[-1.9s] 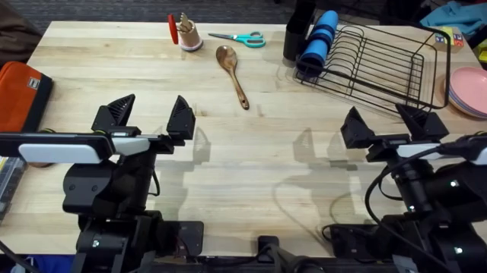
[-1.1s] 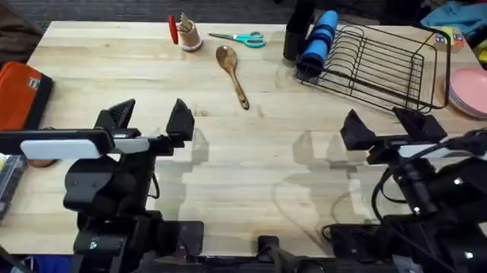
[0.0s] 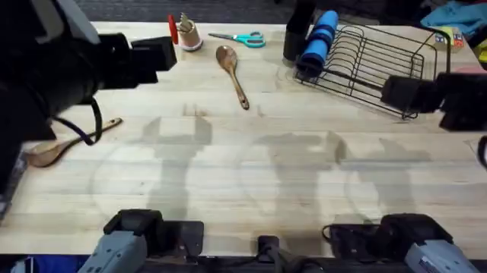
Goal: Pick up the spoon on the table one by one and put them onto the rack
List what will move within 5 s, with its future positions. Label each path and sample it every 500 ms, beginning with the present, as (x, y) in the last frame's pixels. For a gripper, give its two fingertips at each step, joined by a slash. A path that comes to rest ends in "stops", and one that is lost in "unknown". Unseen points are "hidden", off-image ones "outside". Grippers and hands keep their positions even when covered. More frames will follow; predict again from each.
robot's left gripper: (104, 49)/(157, 46) (104, 48)/(157, 46) (79, 59)/(131, 42) (54, 91)/(93, 60) (46, 128)/(64, 87) (41, 142)/(49, 102) (73, 151)/(65, 118) (71, 163)/(58, 134) (71, 162)/(68, 132) (73, 161)/(71, 137) (72, 151)/(72, 151)
robot's right gripper: (390, 80)/(440, 83) (386, 72)/(435, 76) (387, 68)/(437, 72) (387, 68)/(437, 72) (387, 68)/(437, 72) (387, 68)/(437, 72) (386, 72)/(436, 76) stops

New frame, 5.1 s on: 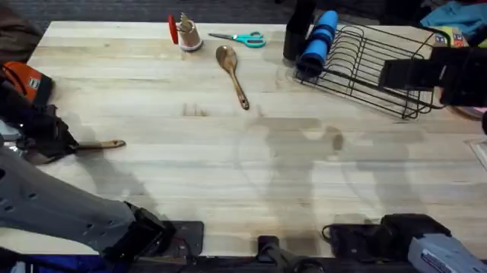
wooden spoon: (71, 149) (74, 152) (100, 152) (114, 104) (160, 63) (214, 39) (257, 15) (283, 2) (298, 3) (310, 4) hidden
robot's left gripper: (72, 151)/(72, 151) (74, 154)/(74, 154) (97, 152)/(97, 151) (110, 103)/(110, 102) (151, 52)/(151, 52) (210, 20)/(210, 20) outside outside outside outside outside

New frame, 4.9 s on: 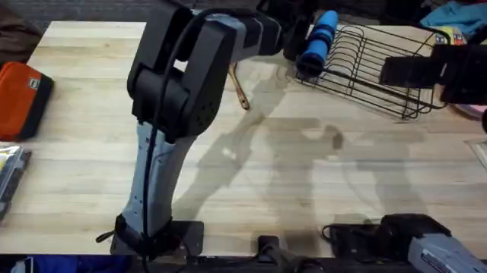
robot's left gripper: outside outside (287, 0)/outside (247, 4)/outside (213, 22)/(251, 18) (208, 38)/(246, 29) (211, 45)/(247, 33) (212, 59)/(245, 49) (215, 70)/(245, 62) (219, 66)/(248, 58) (219, 66)/(248, 59)

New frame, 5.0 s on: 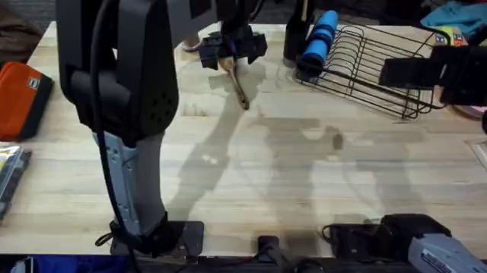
wooden spoon: (232, 75) (232, 75) (232, 71) (233, 64) (235, 52) (254, 22) (273, 7) (273, 3) (266, 3) (252, 7) (251, 5)
robot's left gripper: (219, 66)/(248, 59) (219, 78)/(246, 73) (228, 77)/(238, 75) (232, 75)/(232, 75) (236, 50)/(236, 50) (254, 16)/(254, 15) outside outside outside outside outside

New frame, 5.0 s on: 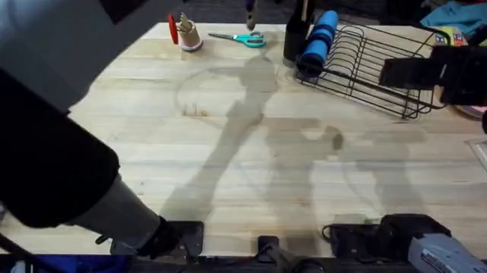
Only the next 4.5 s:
wooden spoon: (251, 5) hidden hidden hidden hidden hidden hidden hidden hidden (294, 14)
robot's left gripper: outside outside outside outside outside (294, 11)/(300, 11) (281, 16)/(301, 20) outside (240, 3)/(279, 13) (208, 13)/(248, 29)
robot's right gripper: (387, 70)/(436, 75) (387, 70)/(436, 75) (387, 70)/(436, 75) (387, 70)/(436, 75) (388, 67)/(437, 72) (388, 67)/(437, 72) (388, 67)/(437, 72) (388, 67)/(437, 72) (390, 60)/(439, 65) (390, 60)/(439, 65)

